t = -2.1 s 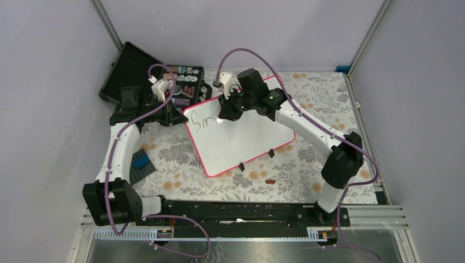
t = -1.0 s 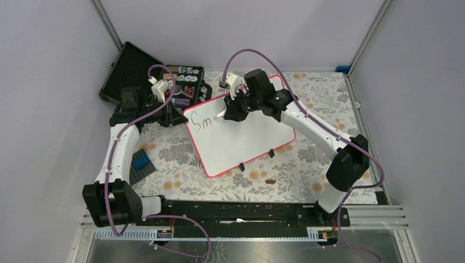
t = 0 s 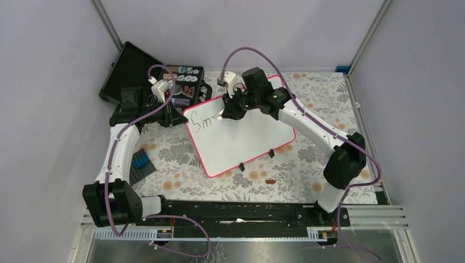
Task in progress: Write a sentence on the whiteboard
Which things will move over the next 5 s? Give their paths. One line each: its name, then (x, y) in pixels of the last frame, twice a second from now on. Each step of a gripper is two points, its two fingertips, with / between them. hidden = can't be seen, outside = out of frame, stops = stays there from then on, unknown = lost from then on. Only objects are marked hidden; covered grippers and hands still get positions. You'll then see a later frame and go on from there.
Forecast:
robot's right gripper: (223, 115)/(224, 114) (225, 114)/(226, 112) (225, 116)/(226, 114) (226, 120)/(227, 118) (226, 120)/(227, 119) (224, 110)/(225, 109) (223, 110)/(224, 109) (223, 111)/(224, 109) (223, 112)/(224, 111) (225, 110)/(226, 109) (229, 107)/(230, 106)

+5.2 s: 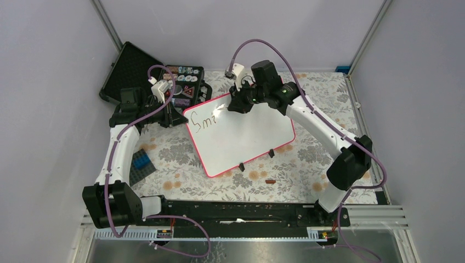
white marker pen: (228, 108) (227, 107) (227, 106) (227, 108) (228, 115) (230, 118) (231, 115) (232, 114) stops
robot's right gripper: (229, 108)/(230, 107) (228, 108)/(229, 107) (227, 106)/(228, 105) (227, 108)/(228, 107) (229, 116)/(230, 115) (231, 118)/(232, 117) (231, 115)/(232, 114) (232, 114)/(233, 113) (233, 111)/(234, 110) (233, 109)/(234, 107) (230, 111)/(231, 110)

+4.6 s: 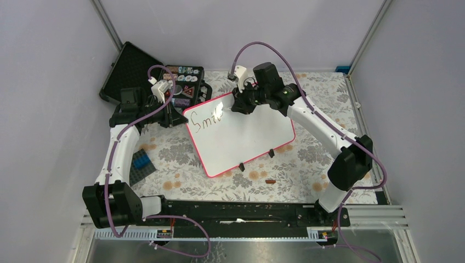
white marker pen: (232, 109) (231, 112) (230, 115) (233, 117) (235, 116) (238, 114) (240, 113) (239, 112) (238, 112) (237, 118) (240, 111)
robot's right gripper: (232, 109)/(233, 108) (230, 112)/(231, 110) (231, 115)/(232, 114) (234, 117)/(235, 116) (235, 117)/(236, 115) (239, 112)/(240, 111) (240, 113)/(241, 112) (239, 113)/(240, 112) (239, 113)/(240, 111) (236, 121)/(236, 120) (239, 112)/(240, 110)

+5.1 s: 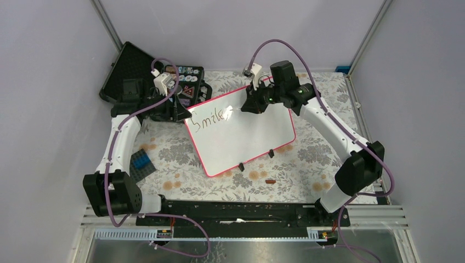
robot's left gripper: (183, 111)/(191, 114) (186, 121)/(194, 123) (190, 119)/(192, 120) stops
robot's right gripper: (242, 109)/(243, 108) (246, 106)/(246, 105) (247, 103)/(248, 101) (249, 101)/(250, 100) (248, 102)/(249, 100) (248, 102)/(249, 100) (249, 104)/(249, 103) (248, 105)/(249, 103) (246, 104)/(247, 102) (244, 106)/(244, 105) (247, 108)/(248, 107)

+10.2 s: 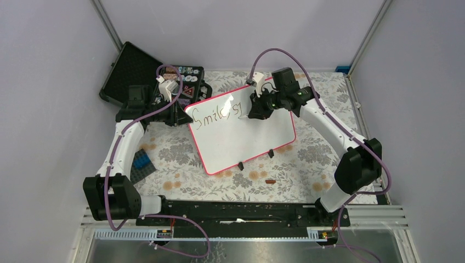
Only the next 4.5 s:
white marker pen: (249, 116) (250, 111) (250, 106) (251, 104) (252, 105) (253, 106) (253, 107) (252, 107) (253, 105) (257, 103)
robot's right gripper: (249, 116)/(250, 115) (251, 106)/(252, 104) (251, 103)/(252, 102) (251, 104)/(252, 102) (252, 103)/(253, 101) (254, 105)/(255, 104) (254, 108)/(255, 106) (252, 108)/(253, 107) (252, 106)/(253, 105) (258, 103)/(259, 102)

